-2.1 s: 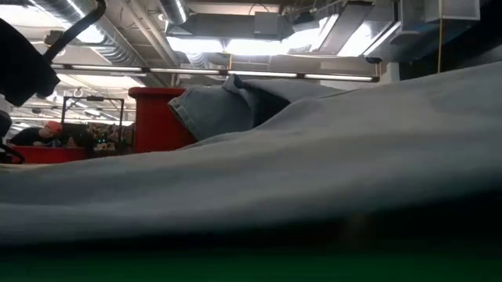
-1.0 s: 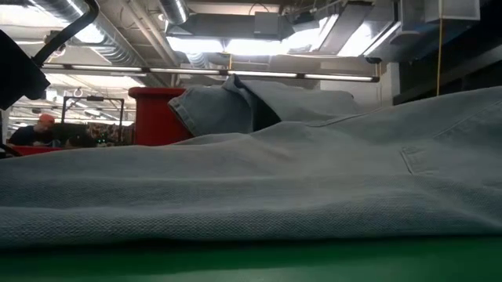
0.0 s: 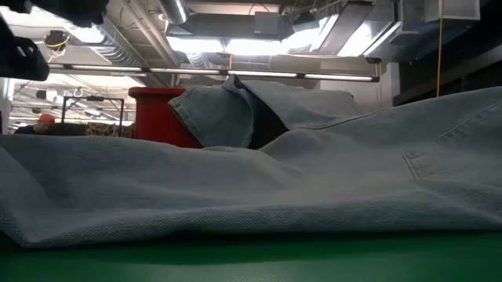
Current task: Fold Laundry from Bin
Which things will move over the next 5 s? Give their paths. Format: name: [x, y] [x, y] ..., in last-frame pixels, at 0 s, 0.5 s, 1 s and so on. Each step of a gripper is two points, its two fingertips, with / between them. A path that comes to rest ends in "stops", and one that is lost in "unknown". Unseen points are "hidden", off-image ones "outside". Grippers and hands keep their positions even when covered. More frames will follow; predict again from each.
left gripper: outside outside [140, 124]/[148, 123] [207, 113]/[218, 106] [242, 100]/[254, 91] [226, 91]/[237, 84] [211, 82]/[220, 78] [207, 95]/[218, 92] [213, 97]/[219, 95] [222, 80]/[226, 78] [230, 60]/[234, 58]

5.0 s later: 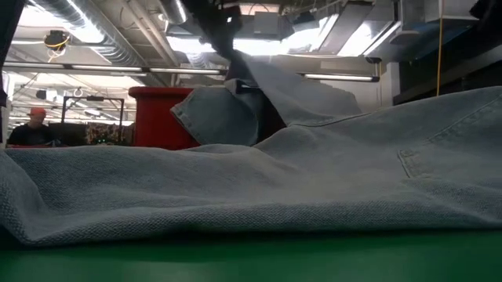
light blue jeans: [286, 165] [289, 158] [294, 154] [296, 154] [296, 154] [296, 153] [296, 152] [299, 149] [305, 161] stops
left gripper: [230, 60]/[234, 58] [256, 27]/[260, 25] [269, 9]/[273, 7] outside outside outside outside outside outside [257, 80]/[264, 70] [250, 117]/[257, 106]
right gripper: [470, 12]/[478, 18] outside [385, 10]/[391, 13] [371, 42]/[375, 55] [374, 61]/[381, 72] [379, 75]/[384, 78] [392, 70]/[397, 71] [401, 25]/[406, 27] [404, 44]/[409, 46] [404, 51]/[409, 52] [404, 51]/[409, 52]

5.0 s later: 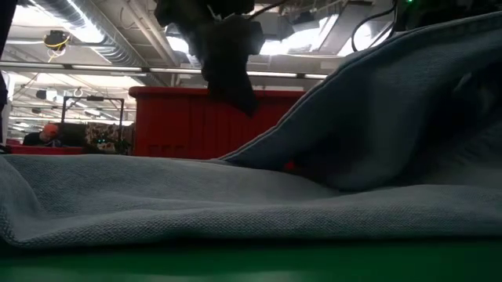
light blue jeans: [306, 164] [306, 164] [306, 164] [306, 164] [302, 155] [292, 148] [280, 155] [278, 164] [277, 171] [276, 178] [275, 183]
left gripper: [250, 117]/[257, 106] [213, 143]/[223, 142] [197, 164]/[209, 162] [192, 168]/[199, 167] [197, 112]/[202, 110] [195, 46]/[200, 44] [153, 12]/[158, 10] [129, 11]/[133, 9] outside outside outside
right gripper: [404, 51]/[409, 52] [404, 51]/[409, 52] [404, 51]/[409, 52] [403, 51]/[407, 52] [401, 39]/[406, 41] [394, 25]/[399, 27] [354, 39]/[358, 42] [316, 60]/[321, 63] [301, 79]/[307, 81] [292, 96]/[298, 97] [305, 89]/[312, 94]

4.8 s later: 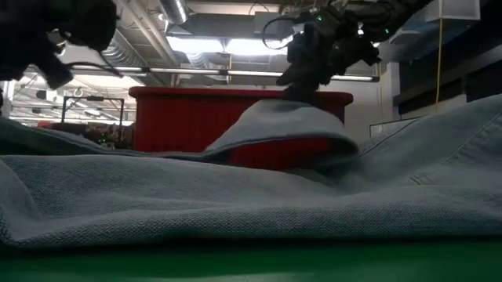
light blue jeans: [275, 182] [275, 184] [275, 185] [275, 185] [275, 185] [278, 183] [287, 176] stops
right gripper: [286, 106]/[293, 107] [333, 63]/[341, 73] [382, 89]/[393, 100] [413, 130]/[421, 134] [417, 137]/[425, 139] [416, 123]/[421, 124] [407, 98]/[412, 98] [402, 95]/[408, 96] [403, 101]/[412, 102] [404, 99]/[414, 100] [403, 89]/[412, 90]

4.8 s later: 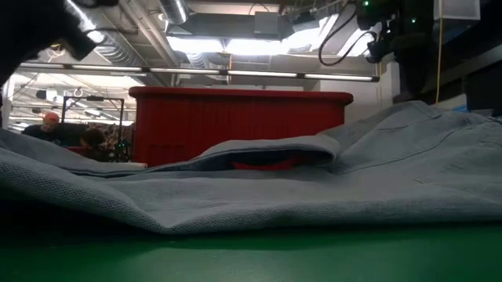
left gripper: outside outside outside [55, 108]/[73, 110] [30, 123]/[49, 127] [21, 129]/[41, 134] [21, 133]/[41, 139] [44, 137]/[62, 141] [40, 140]/[59, 144] [31, 150]/[47, 154] [38, 156]/[47, 159]
right gripper: [406, 96]/[417, 98] [397, 77]/[406, 79] [388, 57]/[395, 59] [382, 41]/[389, 44] [382, 33]/[389, 35] [380, 31]/[387, 33] stops

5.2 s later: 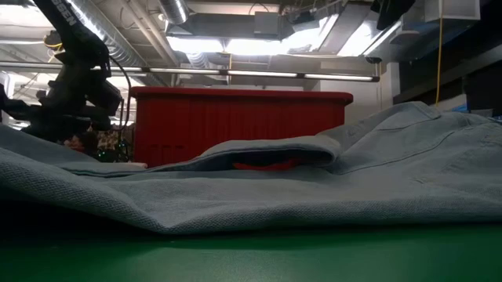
light blue jeans: [289, 175] [285, 175] [274, 173] [268, 174] [267, 175] [266, 176] [265, 177] [267, 200] [267, 202] [265, 202] [263, 199]
left gripper: [42, 157]/[46, 158] [52, 132]/[56, 132] [43, 95]/[48, 95] [35, 71]/[40, 71] [34, 70]/[39, 70] [33, 69]/[38, 69] [32, 68]/[37, 68] [30, 65]/[35, 65] [37, 71]/[41, 71] [65, 79]/[70, 79] [112, 74]/[116, 74]
right gripper: [377, 30]/[384, 31] [377, 30]/[384, 31] [376, 31]/[382, 33] [372, 34]/[377, 36] [400, 71]/[406, 74] [429, 108]/[434, 113] [457, 145]/[463, 151] outside outside [433, 85]/[443, 91] [415, 85]/[425, 93]

